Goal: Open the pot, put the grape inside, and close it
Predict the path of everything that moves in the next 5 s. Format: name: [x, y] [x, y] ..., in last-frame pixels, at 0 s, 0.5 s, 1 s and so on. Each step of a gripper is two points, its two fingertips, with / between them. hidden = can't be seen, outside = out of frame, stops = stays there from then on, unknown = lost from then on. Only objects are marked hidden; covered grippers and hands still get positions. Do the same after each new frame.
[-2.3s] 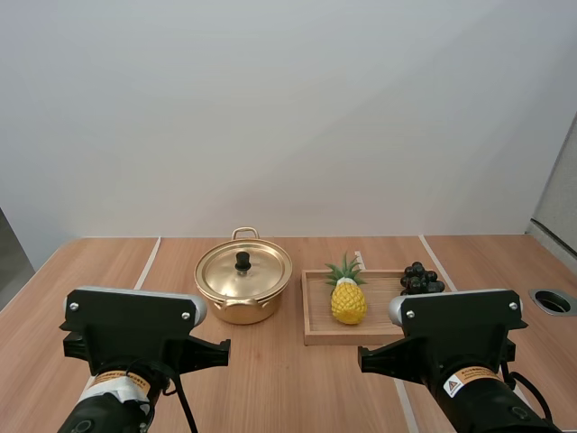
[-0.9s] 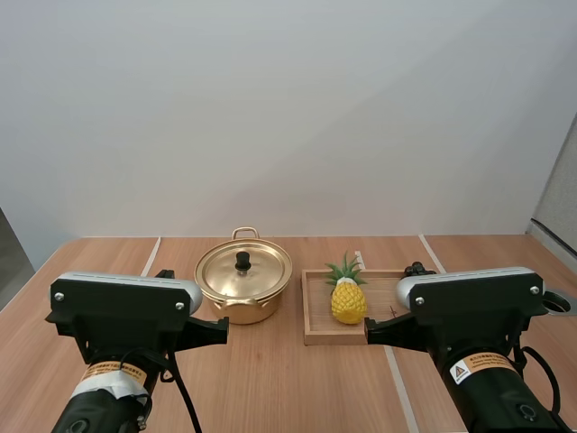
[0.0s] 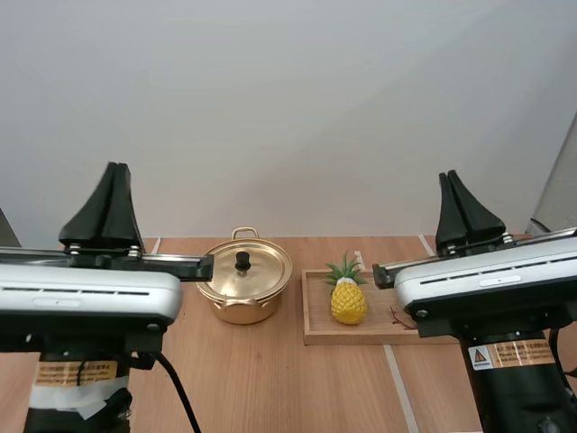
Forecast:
robot's left gripper: [118, 173]/[118, 173] outside outside [174, 47]/[174, 47] [191, 103]/[191, 103] [201, 163]/[201, 163] [218, 187]/[222, 187] [193, 187]/[238, 190] [199, 215]/[242, 220] [211, 218]/[249, 226] [224, 238]/[259, 244]
robot's right gripper: [450, 181]/[450, 181] outside outside [500, 100]/[500, 100] [464, 189]/[464, 189] [462, 234]/[462, 234] [482, 227]/[482, 227] [462, 219]/[518, 204] [458, 219]/[514, 206] [457, 219]/[513, 206] [437, 224]/[492, 218]

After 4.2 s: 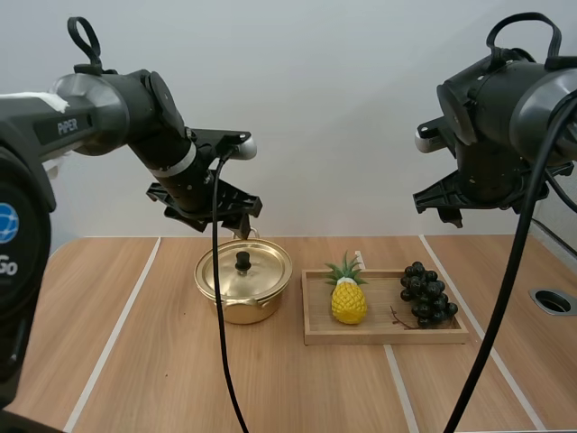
gold pot lid with black knob: [243, 269] [243, 269] [243, 269] [243, 269] [243, 269] [243, 268] [243, 260] [239, 208] [234, 117] hidden hidden
robot's left gripper: [206, 225]/[246, 233] [221, 225]/[257, 232] [225, 239]/[259, 246] [228, 245]/[261, 251] [228, 244]/[261, 252] [229, 252]/[261, 259] [241, 254]/[254, 257] [239, 201]/[251, 205] [222, 73]/[239, 78] outside outside
robot's right gripper: [458, 219]/[514, 206] [446, 222]/[501, 213] [436, 224]/[491, 218] [436, 224]/[491, 218] [436, 224]/[491, 218] [436, 224]/[491, 218] [436, 224]/[491, 218] [436, 224]/[491, 218] [436, 223]/[491, 217] [434, 220]/[489, 213] [425, 207]/[478, 204]

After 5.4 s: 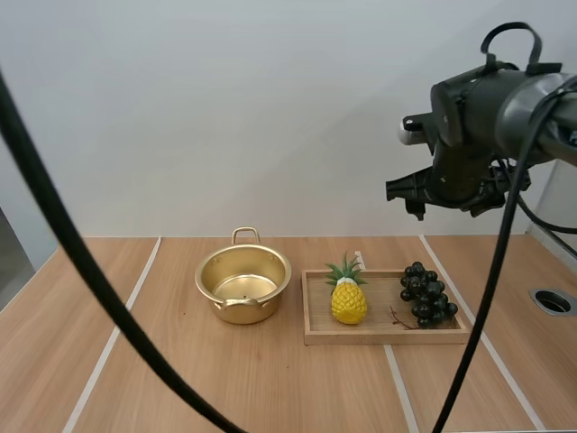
bunch of dark grapes: [427, 296] [427, 296] [427, 296] [426, 296] [430, 289] [436, 239] [392, 195] [332, 177] [263, 187] [238, 214] [242, 238]
robot's right gripper: [421, 211]/[472, 208] [411, 256]/[457, 251] [409, 290]/[452, 284] [406, 305]/[447, 297] [421, 301]/[444, 297] [429, 242]/[453, 238] [388, 192]/[410, 189] [327, 175]/[345, 173] [254, 182]/[268, 174] [242, 205]/[255, 192] [243, 243]/[254, 232]

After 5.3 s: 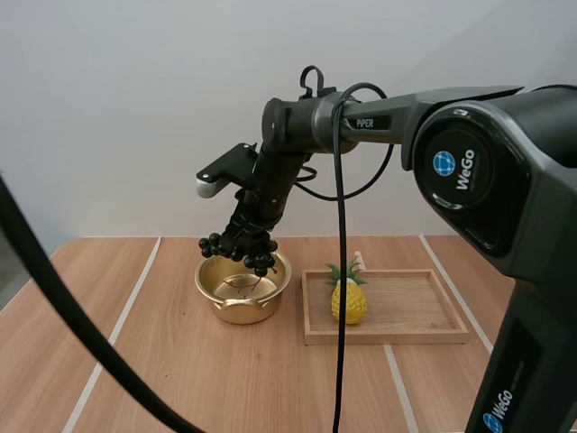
bunch of dark grapes: [241, 248] [249, 265] [248, 275] [245, 281] stops
robot's right gripper: [241, 248]/[252, 237] [258, 267]/[268, 256] [246, 267]/[257, 257] [243, 284]/[255, 275] [238, 287]/[256, 274] [229, 289]/[258, 271] [214, 213]/[246, 196] [268, 104]/[308, 94] [359, 36]/[409, 28] [423, 11]/[429, 10] [442, 14]/[442, 14]

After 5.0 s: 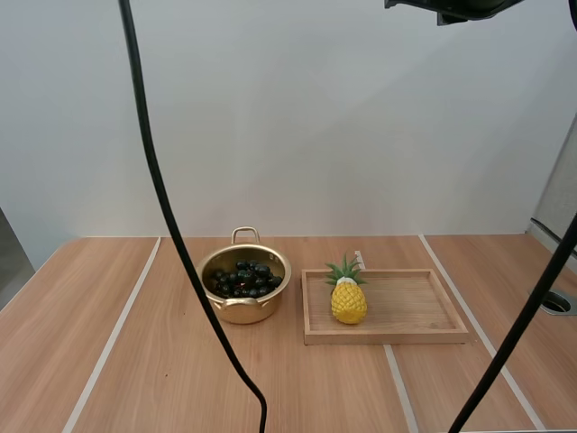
gold pot lid with black knob: hidden [179, 5] [195, 82] [210, 160] [223, 206] [234, 233] [234, 250] [237, 256] [240, 263] [243, 268] [243, 269]
robot's left gripper: outside outside [200, 90]/[220, 94] [204, 150]/[222, 155] [219, 188]/[234, 193] [231, 215]/[245, 220] [232, 234]/[245, 238] [232, 244]/[245, 248] [250, 244]/[262, 249] [242, 253]/[255, 258] [241, 253]/[254, 259]
robot's right gripper: [442, 13]/[442, 13] [449, 13]/[449, 13] [449, 14]/[449, 14] [443, 15]/[444, 15] [440, 15]/[441, 15] [440, 23]/[440, 23] [444, 31]/[444, 31] [445, 37]/[445, 37] [446, 41]/[446, 41] stops

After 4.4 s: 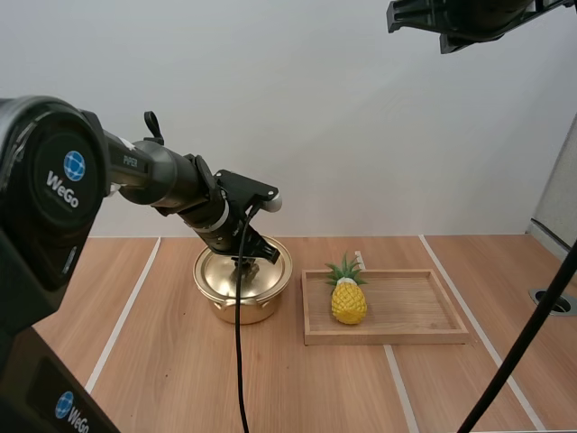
robot's left gripper: [242, 252]/[255, 257] [242, 253]/[254, 258] [242, 258]/[254, 263] [242, 258]/[254, 263] [229, 238]/[263, 252] [221, 137]/[261, 154] [214, 94]/[257, 113] [231, 210]/[267, 221] [231, 230]/[265, 240] [233, 245]/[263, 254] [248, 248]/[248, 248]
robot's right gripper: [445, 41]/[445, 41] [445, 42]/[445, 42] [445, 42]/[445, 42] [445, 42]/[445, 42] [445, 42]/[445, 42] [454, 42]/[454, 42] [459, 41]/[459, 41] [454, 45]/[454, 45] stops

